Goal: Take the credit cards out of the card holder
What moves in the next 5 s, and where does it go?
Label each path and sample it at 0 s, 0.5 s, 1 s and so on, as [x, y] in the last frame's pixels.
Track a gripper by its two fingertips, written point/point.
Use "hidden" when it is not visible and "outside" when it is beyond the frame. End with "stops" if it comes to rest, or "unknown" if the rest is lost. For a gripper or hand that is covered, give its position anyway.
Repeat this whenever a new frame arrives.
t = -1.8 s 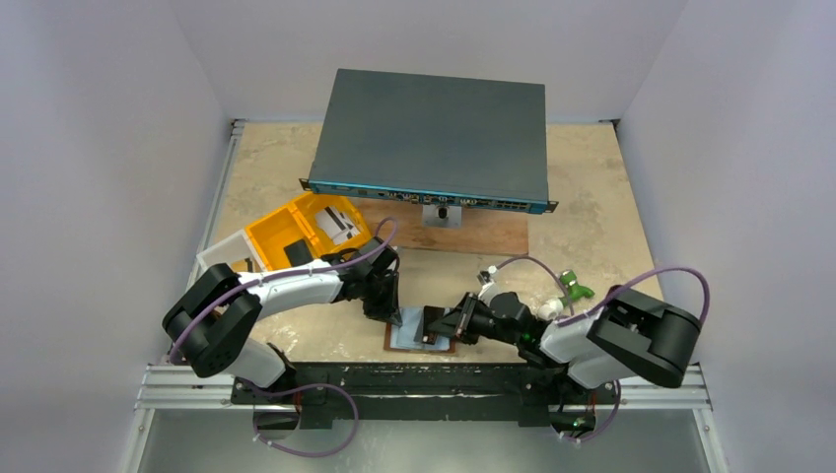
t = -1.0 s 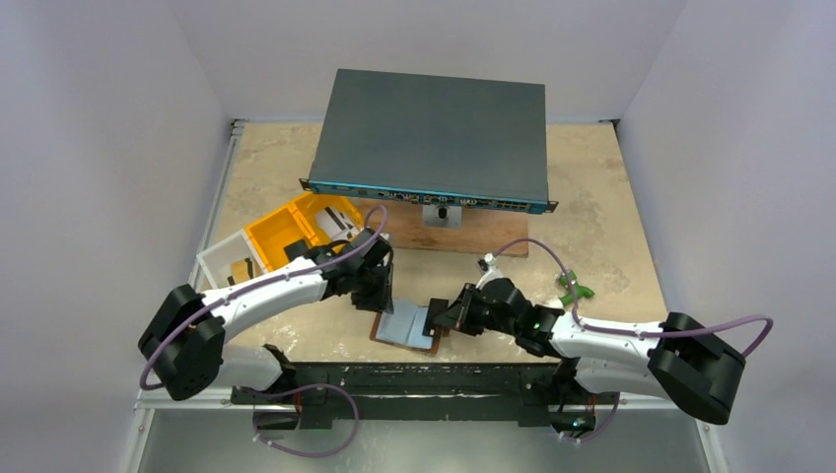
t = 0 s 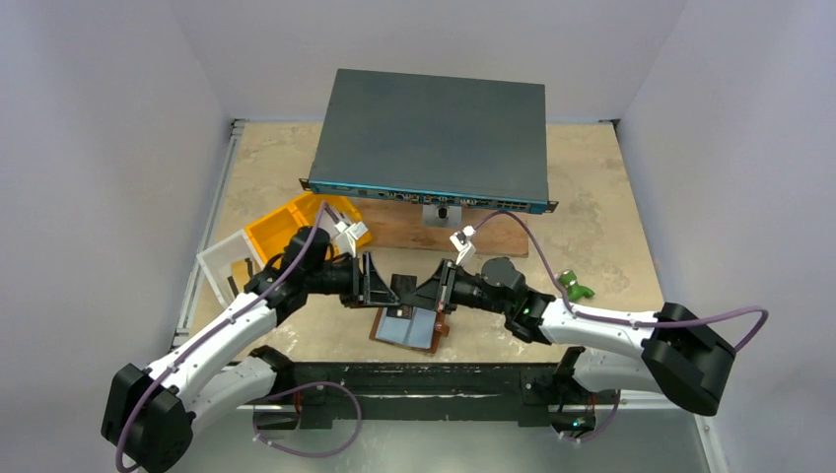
black credit card: [402, 295] [373, 290] [343, 285] [315, 275] [296, 248] [293, 253] stops
robot's left gripper: [392, 303]/[399, 301] [398, 302]/[398, 302] [380, 299]/[380, 299] [309, 274]/[309, 274] [285, 243]/[285, 243] [281, 244]/[292, 240] [300, 263]/[314, 257] [335, 302]/[349, 298] [344, 307]/[356, 304] [358, 315]/[369, 312] [376, 317]/[377, 316]
robot's right gripper: [401, 300]/[401, 300] [401, 300]/[401, 300] [400, 292]/[419, 295] [408, 287]/[436, 289] [415, 287]/[444, 284] [418, 286]/[447, 283] [397, 299]/[430, 292] [383, 319]/[411, 313] [386, 321]/[407, 317] [394, 320]/[397, 319] [400, 321]/[400, 321]

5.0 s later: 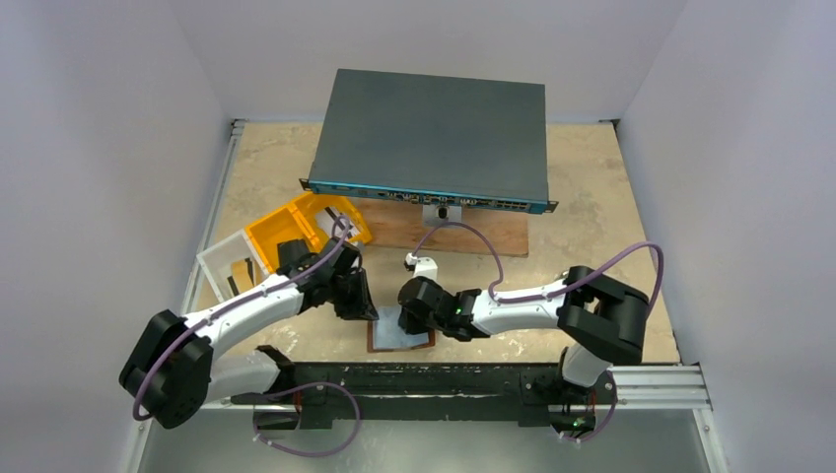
robot's left gripper: [377, 317]/[378, 316] [385, 322]/[385, 322] [379, 314]/[380, 313] [388, 320]/[388, 320] [400, 324]/[400, 324] [416, 324]/[416, 324] [420, 321]/[420, 321] [394, 315]/[394, 315] [359, 315]/[363, 314] [360, 318]/[364, 317] [367, 322]/[371, 321]
robot's right gripper: [401, 321]/[401, 321] [403, 319]/[404, 319] [400, 320]/[400, 320] [402, 323]/[403, 323] [396, 318]/[407, 317] [414, 303]/[426, 303] [422, 312]/[431, 312] [401, 316]/[410, 315] [378, 330]/[395, 324] [382, 334]/[397, 328] [390, 331]/[393, 330]

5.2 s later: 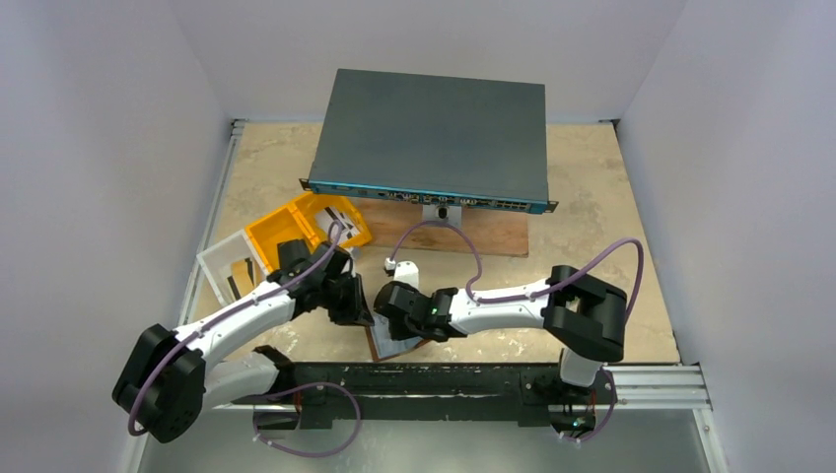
robot's left gripper: [372, 323]/[374, 323] [381, 329]/[381, 329] [386, 326]/[386, 326] [392, 325]/[392, 325] [401, 327]/[401, 327] [422, 321]/[422, 321] [427, 320]/[427, 320] [414, 320]/[414, 320] [384, 327]/[384, 327] stops
robot's right gripper: [391, 330]/[391, 330] [400, 330]/[400, 330] [405, 326]/[405, 326] [405, 322]/[405, 322] [397, 310]/[404, 313] [417, 300]/[425, 302] [426, 314]/[431, 314] [423, 322]/[424, 322] [400, 323]/[406, 323] stops

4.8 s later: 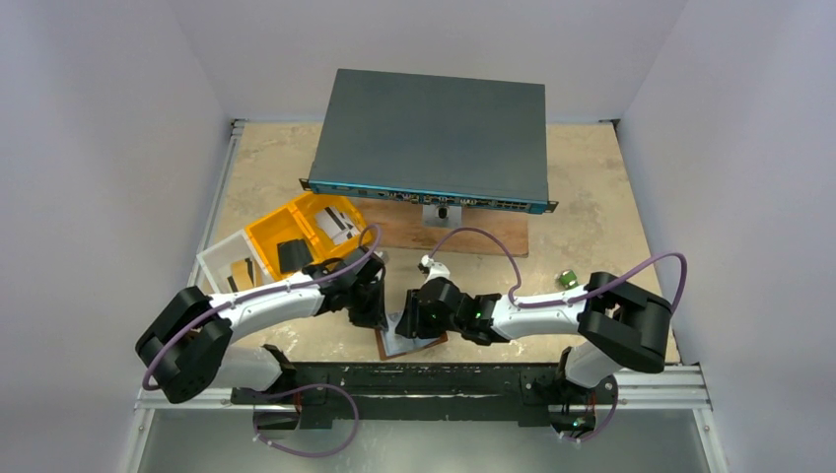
robot's right gripper: [397, 330]/[405, 329] [401, 330]/[410, 330] [406, 330]/[415, 330] [403, 331]/[410, 332] [409, 330]/[414, 332] [413, 330]/[416, 332] [417, 331]/[419, 333] stops

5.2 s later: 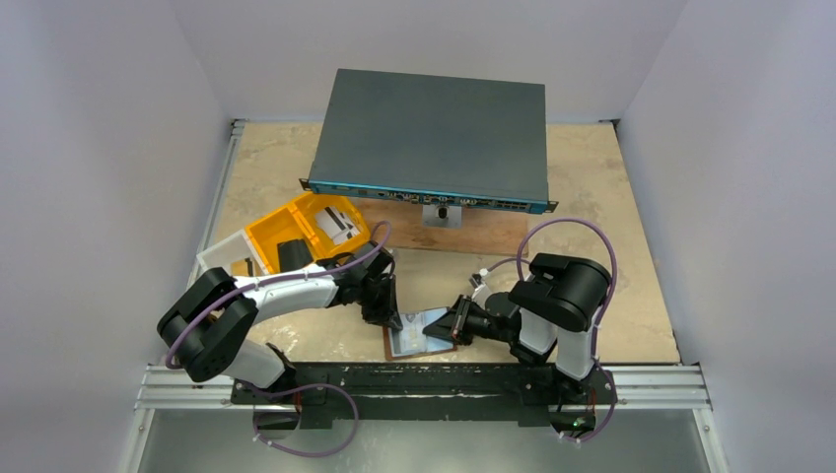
silver-white credit card: [413, 333] [414, 333] [418, 333] [425, 332] [433, 331] [435, 324] [419, 312] [406, 302] [405, 302] [400, 302] [361, 297]
robot's left gripper: [400, 327]/[400, 327] [399, 327]/[399, 327] [400, 326]/[400, 326] [399, 326]/[399, 326] [398, 326]/[398, 326] [390, 323]/[391, 323] [379, 304]/[394, 301] [390, 306]/[400, 304] [399, 302]/[399, 302] [397, 304]/[397, 304] [361, 296]/[361, 296]
robot's right gripper: [425, 332]/[425, 332] [430, 332]/[430, 332] [422, 327]/[425, 329] [432, 330]/[432, 330] [437, 326]/[437, 326] [440, 318]/[440, 318] [424, 306]/[424, 306] [411, 297]/[411, 297] [409, 296]/[409, 296] [403, 290]/[414, 294] [412, 286]/[438, 292]

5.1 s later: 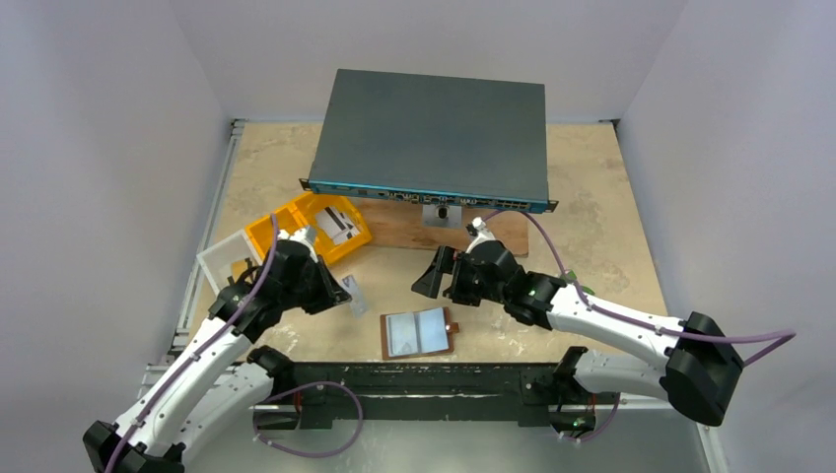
silver-white credit card: [353, 295] [324, 255] [325, 223] [331, 226] stops
robot's left gripper: [351, 296]/[351, 296] [319, 254]/[319, 254] [316, 219]/[316, 219] [310, 215]/[317, 207] [302, 220]/[310, 212] [347, 274]/[358, 270] [358, 310]/[370, 307] [357, 314]/[369, 311] stops
robot's right gripper: [414, 286]/[442, 291] [419, 288]/[448, 293] [423, 289]/[452, 293] [423, 287]/[452, 290] [424, 286]/[453, 290] [421, 292]/[452, 295] [399, 310]/[431, 308] [389, 324]/[415, 320] [386, 329]/[407, 325] [392, 334]/[413, 328] [393, 335]/[414, 330]

